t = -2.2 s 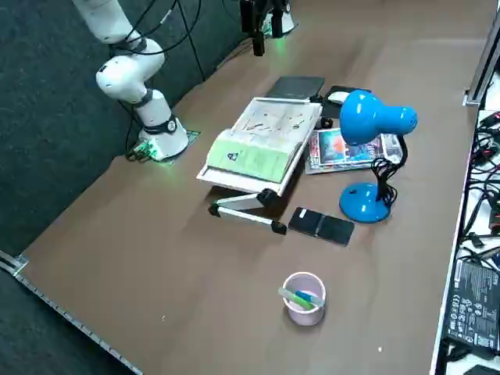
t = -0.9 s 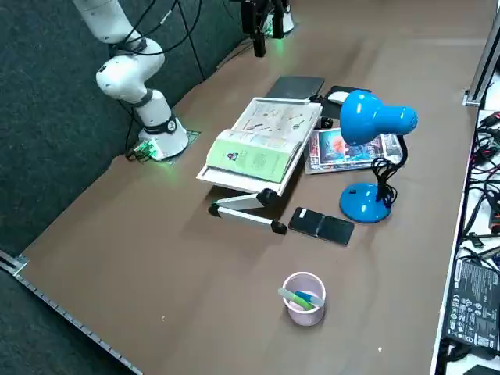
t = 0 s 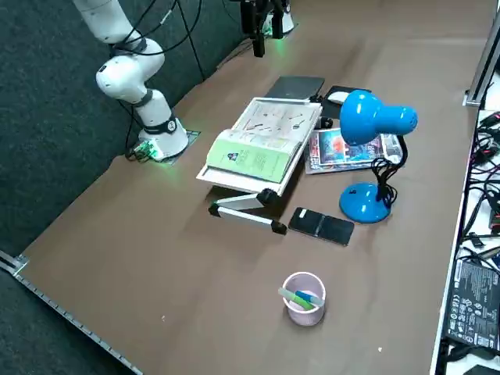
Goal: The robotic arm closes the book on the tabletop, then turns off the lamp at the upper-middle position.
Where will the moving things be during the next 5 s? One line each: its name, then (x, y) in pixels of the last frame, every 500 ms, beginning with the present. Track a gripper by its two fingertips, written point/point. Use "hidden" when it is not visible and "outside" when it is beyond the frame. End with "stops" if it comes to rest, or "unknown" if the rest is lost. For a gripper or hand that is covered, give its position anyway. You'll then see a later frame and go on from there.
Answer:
gripper: (259, 56)/(277, 39) (256, 58)/(275, 41) (245, 64)/(266, 47) (225, 84)/(247, 59) (214, 105)/(234, 76) (216, 129)/(231, 97) (224, 153)/(235, 122) (230, 167)/(239, 136) (233, 175)/(240, 145) (235, 180)/(241, 150) (236, 179)/(243, 150)

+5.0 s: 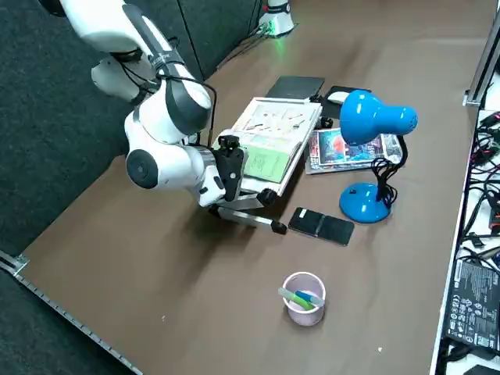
colorful paperback book: (262, 140) (262, 139) (262, 139) (262, 136) (262, 133) (263, 131) (265, 127) (266, 124) (267, 119) (269, 117) (272, 117)
gripper: (236, 179)/(243, 150) (240, 178)/(245, 149) (242, 172)/(247, 143) (242, 169)/(246, 140) (241, 163)/(245, 134) (241, 158)/(243, 128) (239, 150)/(243, 119) (246, 137)/(251, 106) (255, 117)/(263, 86) (269, 102)/(279, 72) (283, 100)/(296, 74)

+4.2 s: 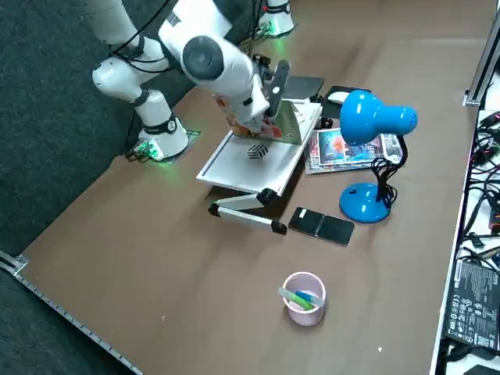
colorful paperback book: (267, 116) (270, 117) (273, 117) (277, 118) stops
gripper: (259, 109)/(268, 78) (274, 104)/(285, 76) (286, 99)/(299, 73) (289, 90)/(303, 67) (282, 88)/(297, 69) (282, 97)/(289, 89) (287, 106)/(288, 105) (289, 106)/(290, 106) (291, 91)/(300, 82) (293, 90)/(309, 77) (298, 95)/(314, 83)

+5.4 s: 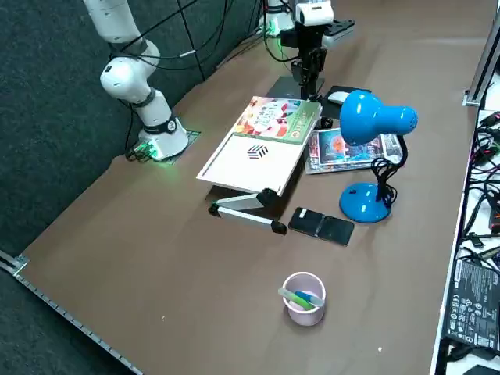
gripper: (304, 99)/(312, 94) (313, 99)/(313, 98) (319, 104)/(319, 104) (330, 113)/(331, 113) (339, 127)/(340, 127) (344, 144)/(344, 144) (346, 153)/(346, 153) (348, 163)/(348, 163) (349, 171)/(350, 171) (351, 177)/(351, 177) (355, 180)/(356, 179)

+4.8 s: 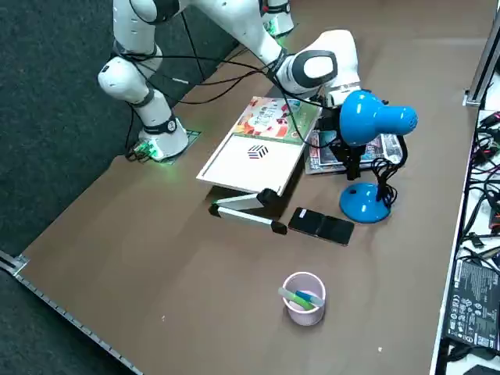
gripper: (354, 178)/(354, 178) (355, 182)/(355, 182) (356, 183)/(357, 183) (356, 186)/(357, 185) (356, 187)/(356, 187) (356, 189)/(356, 188) (359, 190)/(360, 190) stops

